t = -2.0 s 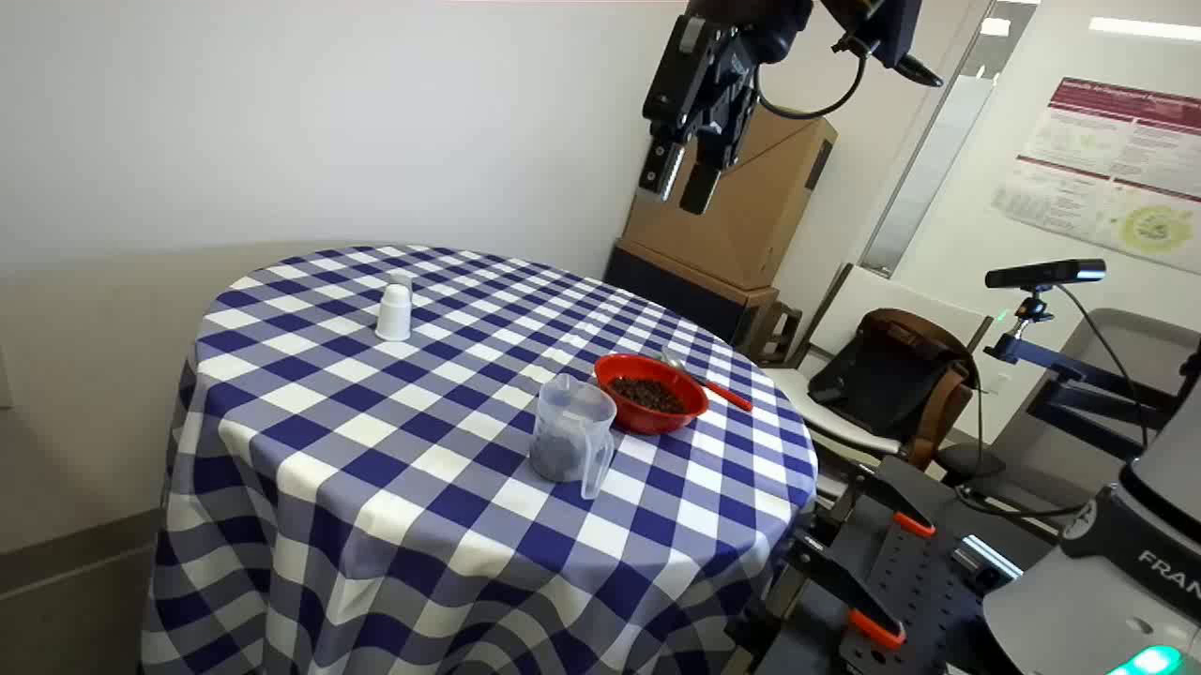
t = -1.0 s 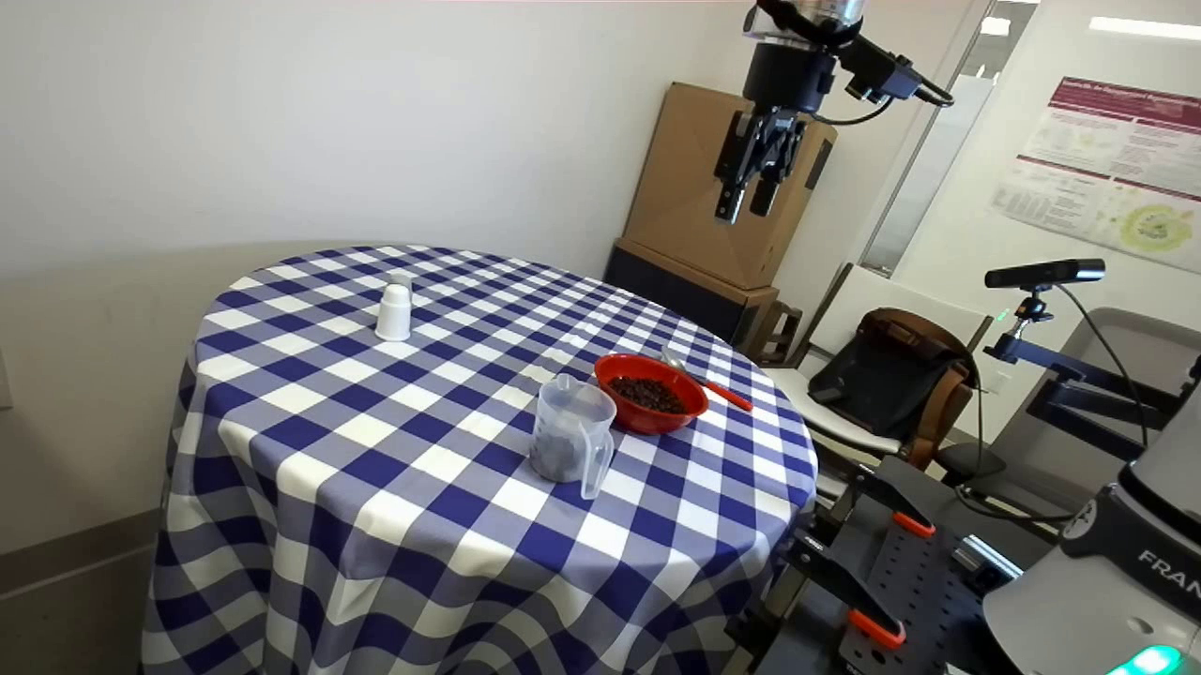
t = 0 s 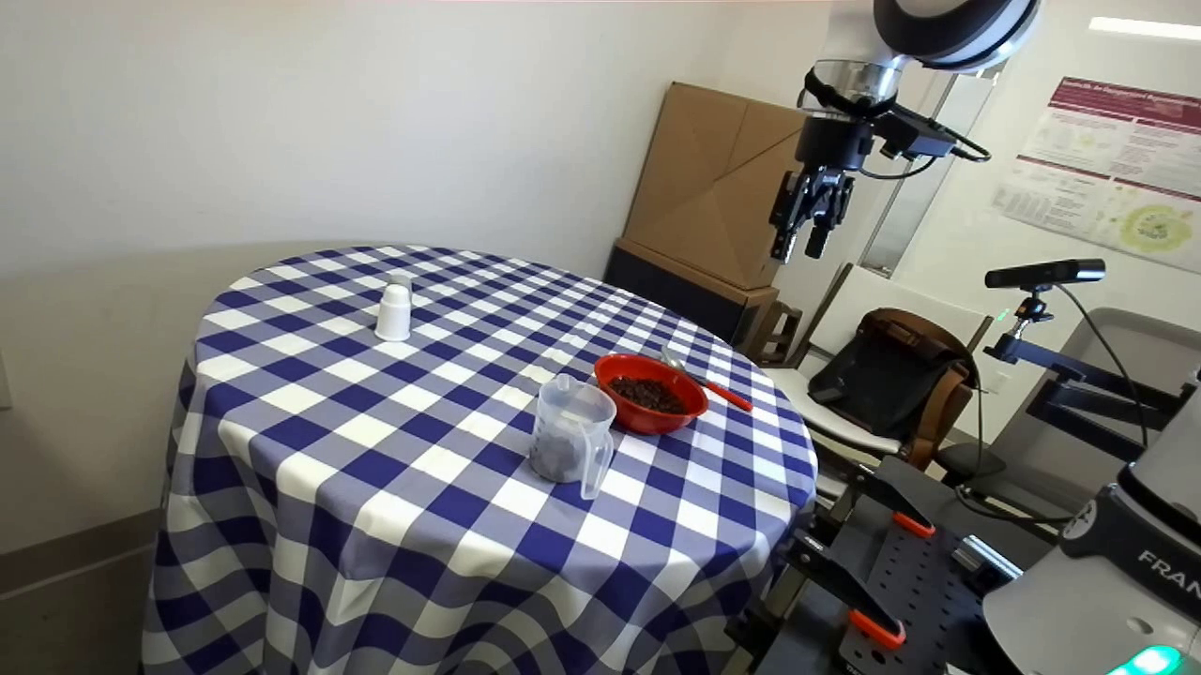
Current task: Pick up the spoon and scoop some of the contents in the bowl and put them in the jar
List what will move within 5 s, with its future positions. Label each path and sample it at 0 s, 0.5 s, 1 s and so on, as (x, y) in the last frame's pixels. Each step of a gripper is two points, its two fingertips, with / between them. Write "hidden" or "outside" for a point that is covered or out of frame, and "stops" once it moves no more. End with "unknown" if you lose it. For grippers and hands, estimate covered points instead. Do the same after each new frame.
gripper: (809, 255)/(777, 262) (807, 256)/(777, 265) (788, 276)/(759, 286) (763, 317)/(740, 330) (763, 330)/(740, 343) (770, 345)/(748, 358) (767, 364)/(747, 380) (761, 374)/(743, 392) (754, 390)/(742, 403) (748, 400)/(744, 404) (745, 398)/(741, 402)

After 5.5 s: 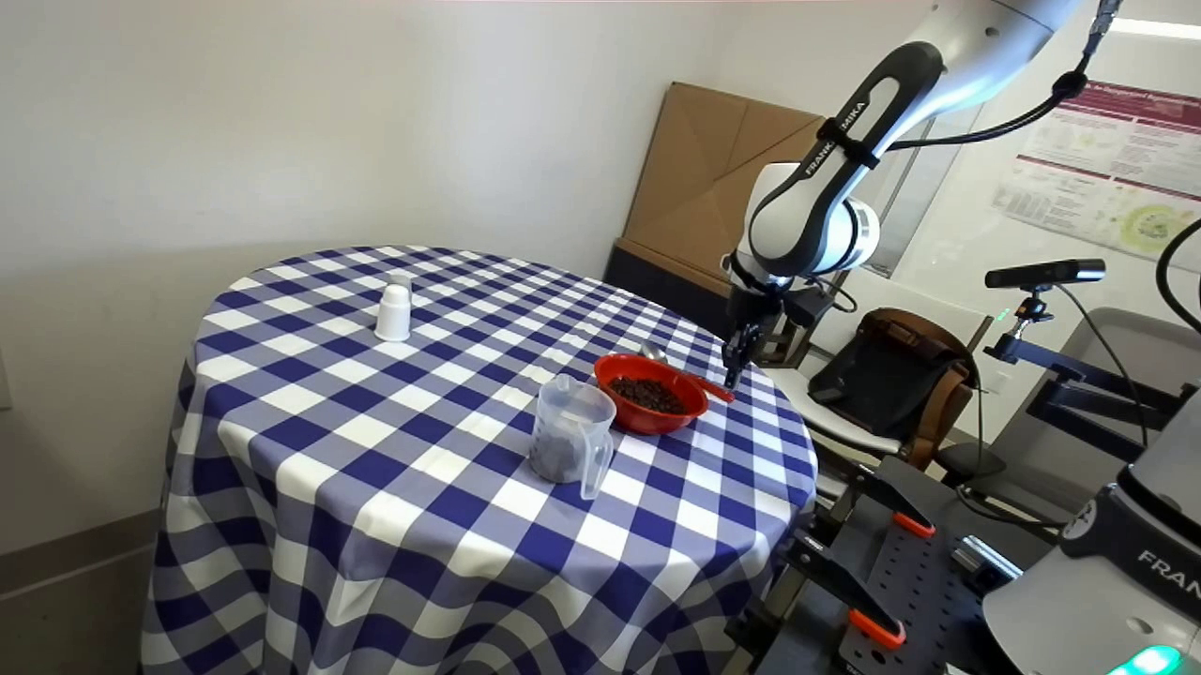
metal spoon with red handle: (685, 373) (685, 373) (685, 373) (684, 372) (684, 372) (679, 363) (661, 323) (646, 295) (638, 292) (648, 296) (659, 257)
gripper: (730, 386)/(729, 388) (747, 402)/(744, 406) (745, 379)/(733, 392) (741, 377)/(726, 395) (736, 392)/(729, 401) (733, 393)/(730, 397) (715, 363)/(712, 367) (695, 298)/(696, 303) (686, 300)/(690, 306) (683, 286)/(690, 294) (684, 238)/(691, 246)

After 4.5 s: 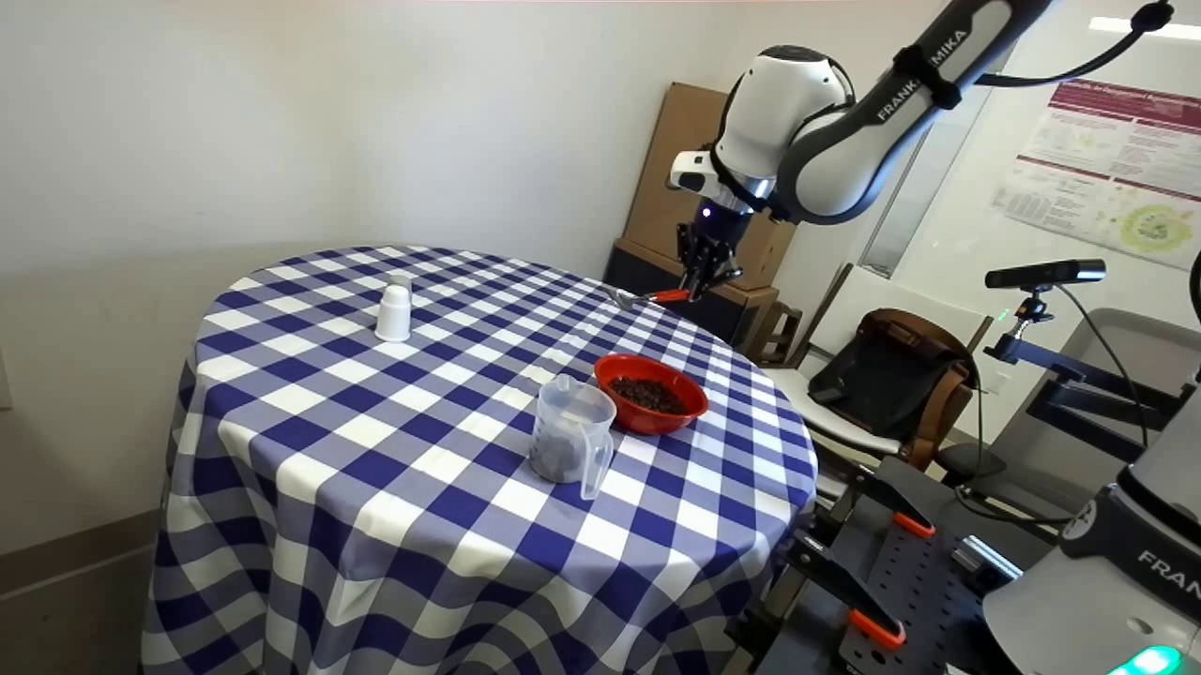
metal spoon with red handle: (647, 298) (658, 259) (658, 287) (657, 320) (657, 352) (657, 356) (656, 357) (665, 366) (673, 371) (682, 377) (689, 380)
gripper: (683, 288)/(690, 296) (684, 240)/(691, 248) (691, 259)/(699, 268) (703, 310)/(710, 320) (697, 309)/(703, 319) (701, 305)/(706, 316) (701, 303)/(706, 313) (710, 314)/(717, 323) (723, 321)/(730, 331) (724, 334)/(731, 343) (728, 341)/(736, 350)

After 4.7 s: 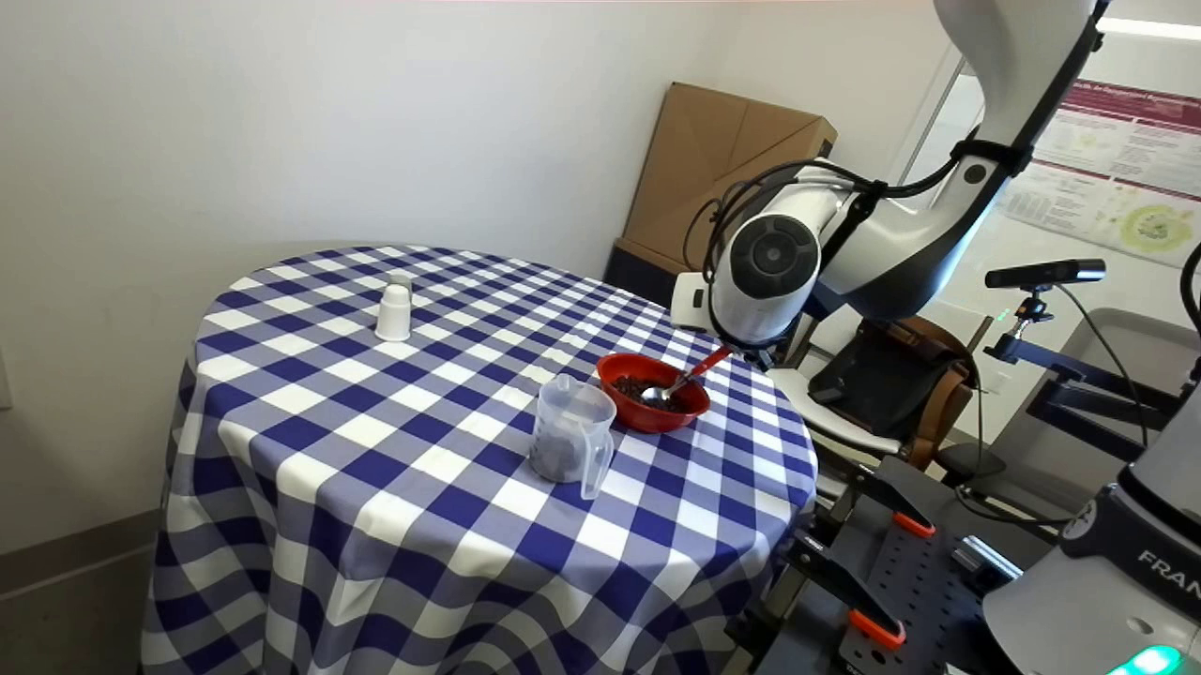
metal spoon with red handle: (685, 379) (691, 380) (692, 380) (692, 379) (692, 385) (692, 391) (687, 385) (684, 376) (685, 362) (684, 337) (678, 326)
gripper: (725, 337)/(732, 347) (733, 343)/(740, 352) (747, 354)/(753, 362) (744, 353)/(750, 361) (744, 362)/(750, 369) (746, 375)/(751, 382) (744, 371)/(748, 377) (749, 362)/(752, 368) (753, 353)/(756, 357) (751, 326)/(755, 330) (746, 316)/(751, 321)

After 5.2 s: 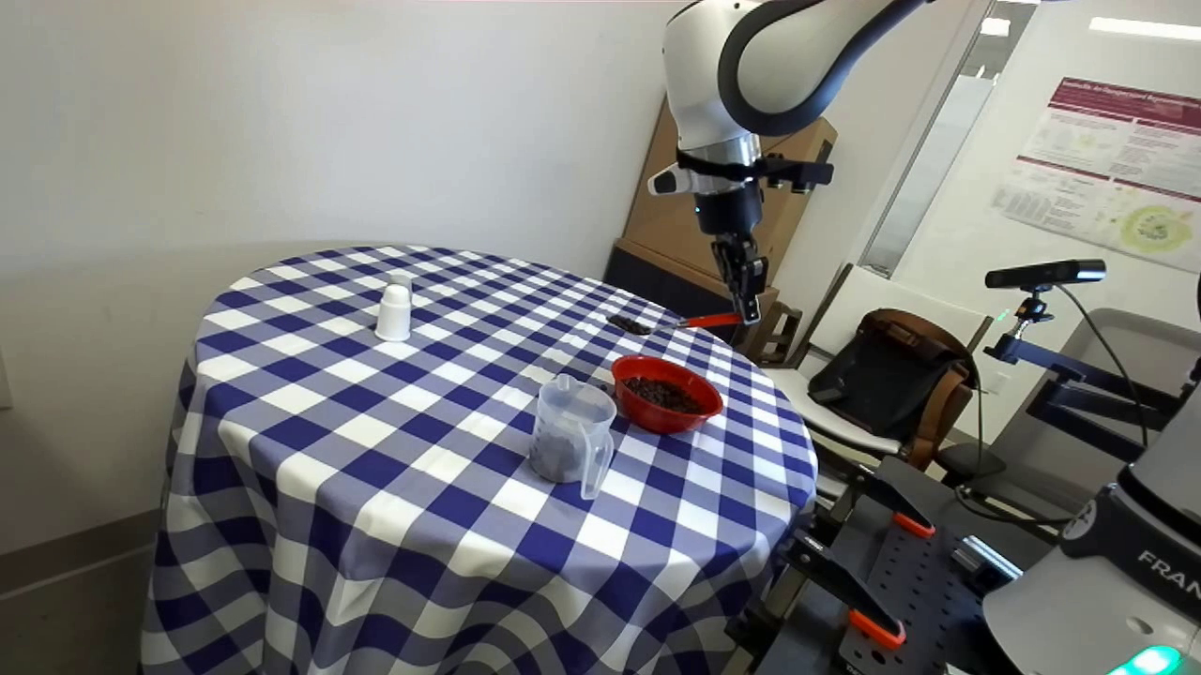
metal spoon with red handle: (676, 324) (666, 336) (657, 349) (644, 359) (632, 366) (623, 371) (615, 364) (609, 352) (608, 336) (611, 320) (612, 311)
gripper: (743, 314)/(749, 319) (739, 315)/(746, 321) (730, 327)/(738, 333) (718, 336)/(726, 344) (703, 338)/(711, 347) (696, 347)/(703, 358) (686, 348)/(693, 359) (681, 332)/(686, 345) (679, 318)/(684, 331) (679, 303)/(683, 317) (679, 299)/(683, 313)

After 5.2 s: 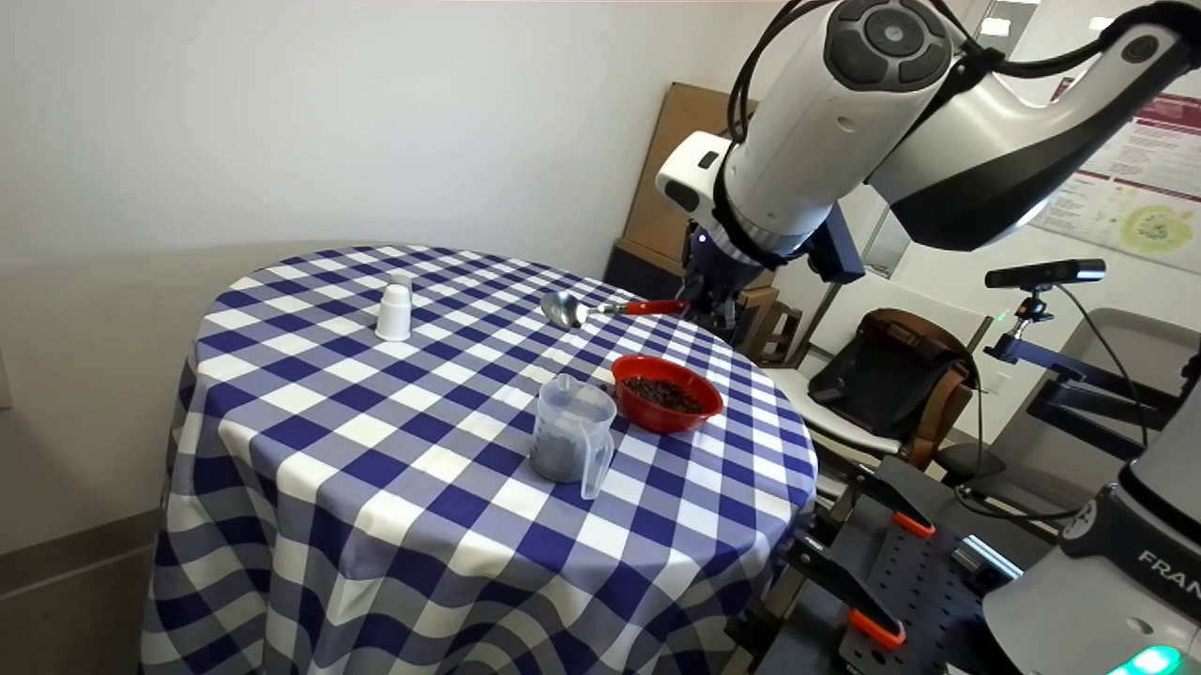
metal spoon with red handle: (612, 309) (613, 295) (634, 291) (660, 291) (675, 316) (689, 341) (701, 358) (709, 371) stops
gripper: (678, 299)/(681, 313) (677, 292)/(679, 306) (701, 299)/(702, 310) (725, 284)/(724, 292) (748, 311)/(744, 317) (750, 348)/(745, 352) (759, 377)/(756, 380) (759, 382)/(753, 388) (744, 345)/(732, 357) (733, 270)/(717, 280) (763, 233)/(732, 237)

